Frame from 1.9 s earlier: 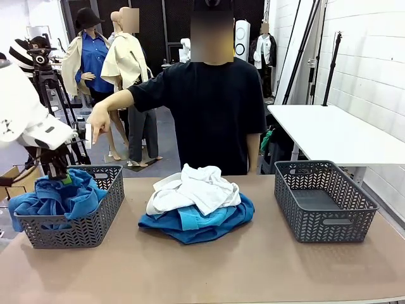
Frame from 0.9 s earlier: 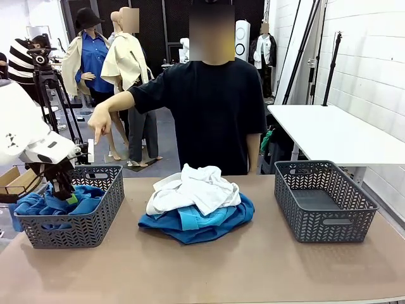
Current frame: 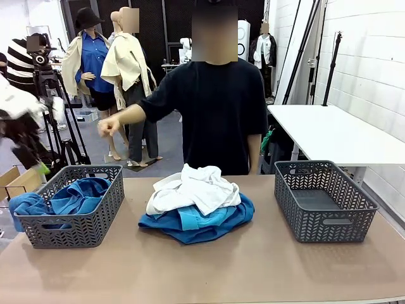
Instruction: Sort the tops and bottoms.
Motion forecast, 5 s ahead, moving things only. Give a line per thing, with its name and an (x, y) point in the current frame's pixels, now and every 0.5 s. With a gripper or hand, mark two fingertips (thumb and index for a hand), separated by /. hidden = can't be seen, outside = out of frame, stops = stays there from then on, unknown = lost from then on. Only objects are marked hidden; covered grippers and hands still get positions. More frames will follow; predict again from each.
robot's left gripper: (48, 177)/(48, 158) outside outside outside stops
robot's right gripper: outside outside outside outside (377, 114)/(348, 121) (288, 87)/(264, 93) (240, 133)/(224, 143) (222, 173)/(208, 187) (219, 178)/(207, 192) (219, 188)/(208, 203) (219, 187)/(208, 202)

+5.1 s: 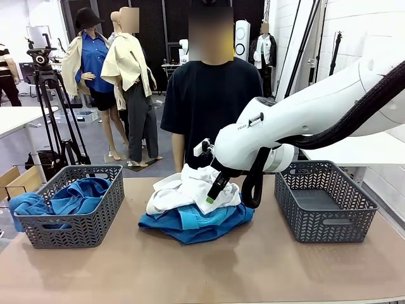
white garment: (194, 190) (194, 189) (194, 189) (200, 174) (221, 123) (231, 94) (232, 82) (227, 76) (230, 80) (231, 80) (227, 78)
hand on the left: outside outside outside outside outside outside (182, 144)/(175, 148) (113, 103)/(104, 103) (96, 138)/(88, 151) (86, 141)/(79, 155) (85, 145)/(78, 160)
robot's right gripper: (219, 187)/(208, 201) (214, 191)/(209, 197) (211, 192)/(210, 193) (216, 146)/(216, 147) (223, 43)/(222, 44) outside outside outside stops

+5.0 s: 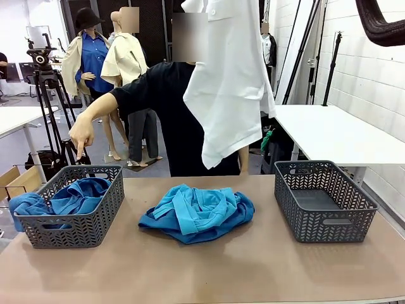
white garment: (227, 78) (232, 81) (190, 82) (100, 92) (66, 112) (86, 109) (123, 96) (128, 101) (119, 98) (152, 98) (174, 108)
hand on the left: (85, 145)/(78, 160) (89, 143)/(81, 158) (96, 139)/(88, 153) (97, 137)/(90, 151) outside outside (96, 136)/(88, 149) stops

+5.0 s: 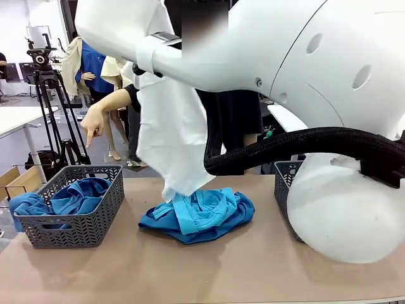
white garment: (174, 108) (165, 114) (156, 120) (155, 116) (153, 111) (133, 94) (116, 94) (121, 92) (129, 92) (116, 99) (99, 107)
robot's right gripper: outside (144, 6)/(142, 6) (144, 10)/(142, 10) (155, 3)/(153, 4) (140, 2)/(138, 1) outside outside outside outside outside outside

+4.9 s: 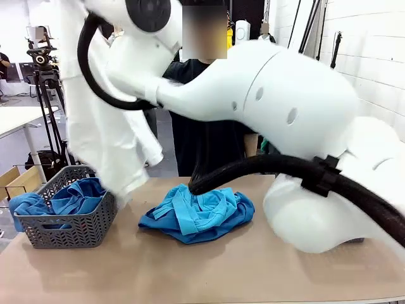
white garment: (106, 101) (71, 130) (73, 171) (77, 181) (80, 190) (83, 198) (85, 206) stops
robot's right gripper: outside (50, 19)/(47, 18) (55, 91)/(53, 90) (61, 128)/(59, 127) (66, 120)/(64, 119) (78, 174)/(77, 173) (86, 192)/(84, 192) (86, 192)/(83, 191) (92, 176)/(72, 172) (106, 148)/(75, 143) (136, 102)/(105, 97)

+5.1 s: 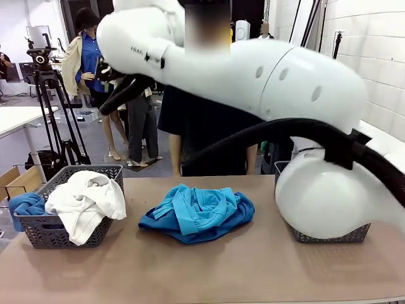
robot's left gripper: outside outside outside outside outside outside outside outside (36, 74)/(34, 60) (81, 117)/(73, 104) (78, 113)/(70, 100)
robot's right gripper: (140, 94)/(110, 89) (181, 76)/(150, 78) (166, 81)/(135, 81) (255, 61)/(220, 64) (326, 81)/(283, 92) (334, 99)/(290, 107) (341, 98)/(298, 104) (391, 130)/(350, 127) (392, 159)/(353, 154) (391, 171)/(352, 166) (392, 168)/(353, 163)

